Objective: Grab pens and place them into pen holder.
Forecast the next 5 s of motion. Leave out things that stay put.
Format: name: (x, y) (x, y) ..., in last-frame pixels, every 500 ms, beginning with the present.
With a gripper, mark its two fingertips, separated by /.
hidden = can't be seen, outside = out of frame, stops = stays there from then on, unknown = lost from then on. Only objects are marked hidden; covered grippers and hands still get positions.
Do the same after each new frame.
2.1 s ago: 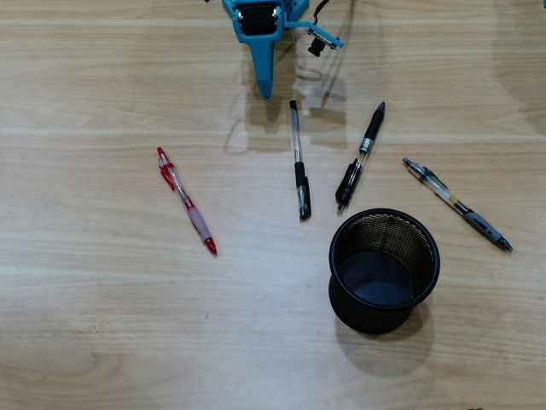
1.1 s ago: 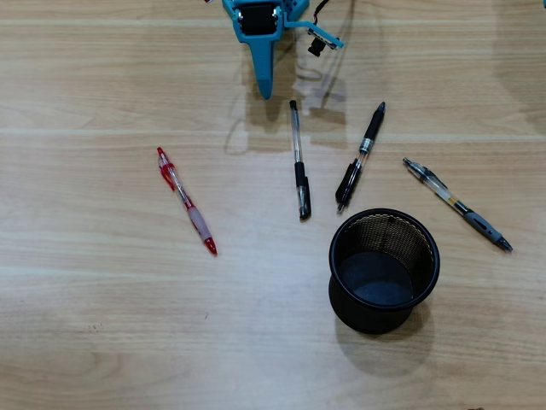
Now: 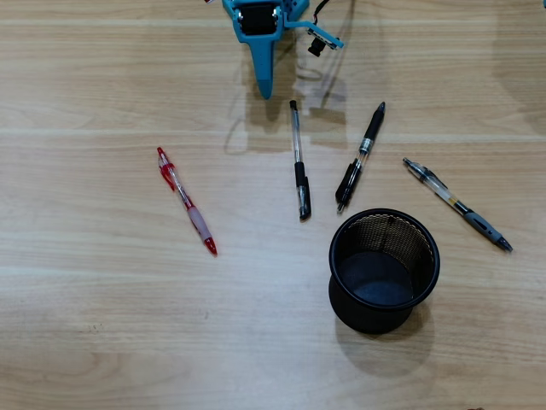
red pen: (187, 201) (187, 201) (187, 201) (187, 201) (187, 201) (187, 201) (187, 201) (187, 201) (191, 199) (197, 184) (196, 154)
blue robot gripper: (265, 98)/(268, 96) (258, 92)/(260, 90) (246, 85)/(250, 84) (234, 77)/(240, 78) (211, 84)/(219, 84) (175, 128)/(195, 121) (158, 181)/(191, 165) (173, 206)/(203, 187) (183, 209)/(204, 192) (190, 190)/(202, 182) (187, 159)/(204, 151)

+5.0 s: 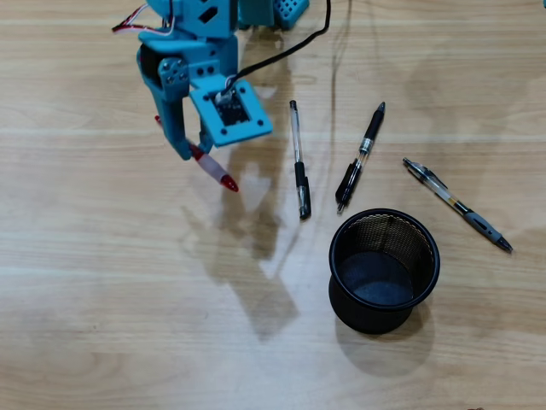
red pen: (196, 154) (369, 151) (453, 156) (457, 215) (425, 256) (402, 276) (390, 281) stops
blue robot gripper: (187, 159)/(204, 151) (355, 161)/(371, 149) (437, 170)/(456, 159) (444, 225)/(463, 215) (419, 256)/(443, 244) (382, 227)/(407, 218) (324, 140)/(336, 139) (271, 72)/(280, 72) (290, 86)/(299, 86) (295, 107)/(309, 105) (287, 137)/(315, 133)

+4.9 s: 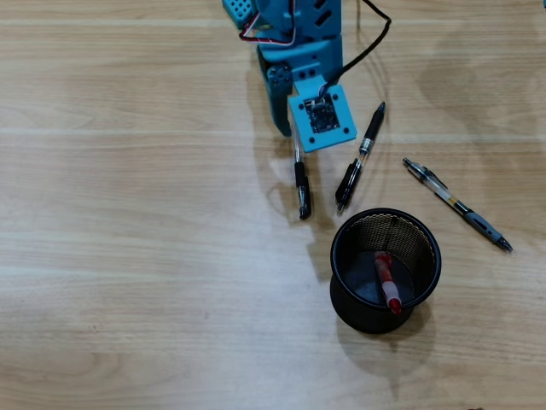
clear pen with black cap: (299, 161) (300, 161) (307, 160) (313, 156) (304, 137) (330, 120) (396, 150) (417, 219) (411, 270) (406, 263) (405, 261)
blue robot gripper: (288, 136)/(315, 132) (285, 143)/(314, 141) (294, 157)/(321, 152) (307, 153)/(318, 151) (298, 134)/(309, 131) (315, 123)/(332, 119) (376, 157)/(395, 149) (402, 226)/(419, 217) (403, 256)/(427, 245) (391, 240)/(419, 230) (368, 106)/(377, 107)

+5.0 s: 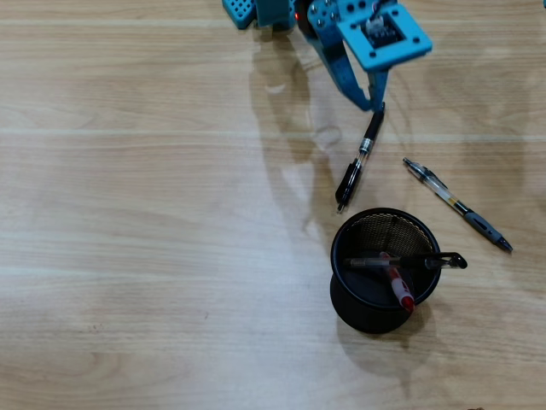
black retractable pen: (361, 158) (361, 158) (361, 158) (361, 158) (361, 158) (361, 158) (358, 146) (354, 126) (359, 131) (377, 173) (395, 216)
blue robot gripper: (367, 109)/(376, 110) (385, 65)/(394, 66) (386, 98)/(397, 99) (369, 122)/(390, 128) (346, 132)/(379, 141) (346, 147)/(378, 154) (346, 142)/(372, 146) (345, 121)/(363, 124) (351, 129)/(366, 128) (366, 177)/(384, 172) (381, 226)/(402, 216)

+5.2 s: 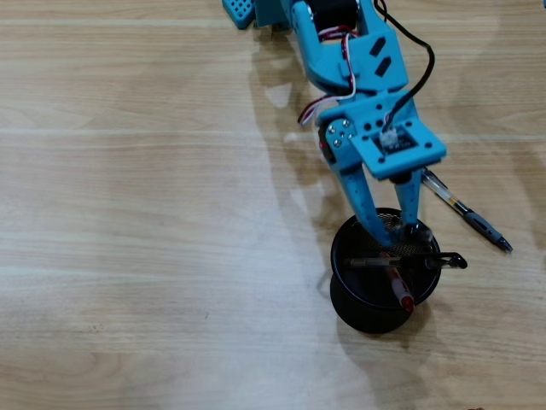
black retractable pen: (403, 233) (369, 276) (362, 284) stops
blue robot gripper: (387, 245)/(409, 233) (382, 256)/(412, 245) (425, 214)/(448, 205) (480, 159)/(492, 152) (504, 140)/(509, 135) (478, 177)/(486, 170) (445, 208)/(460, 192) (439, 214)/(463, 194) (441, 211)/(466, 190) (445, 208)/(466, 191) (451, 203)/(463, 193)

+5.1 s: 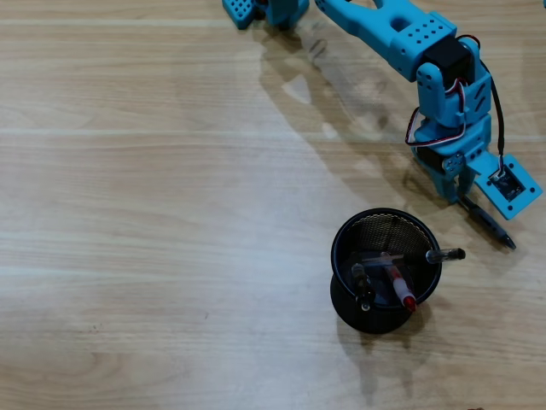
clear pen with gray grip: (464, 201) (443, 166) (415, 136) (460, 121) (452, 215) (408, 258) (381, 287) stops
blue robot gripper: (452, 202)/(462, 194) (428, 167)/(440, 157) (397, 138)/(411, 127) (430, 133)/(447, 121) (427, 228)/(445, 216) (399, 241)/(424, 230) (381, 249)/(409, 239) (357, 203)/(370, 202) (297, 141)/(303, 141) (275, 116)/(279, 114) (264, 100)/(267, 97)

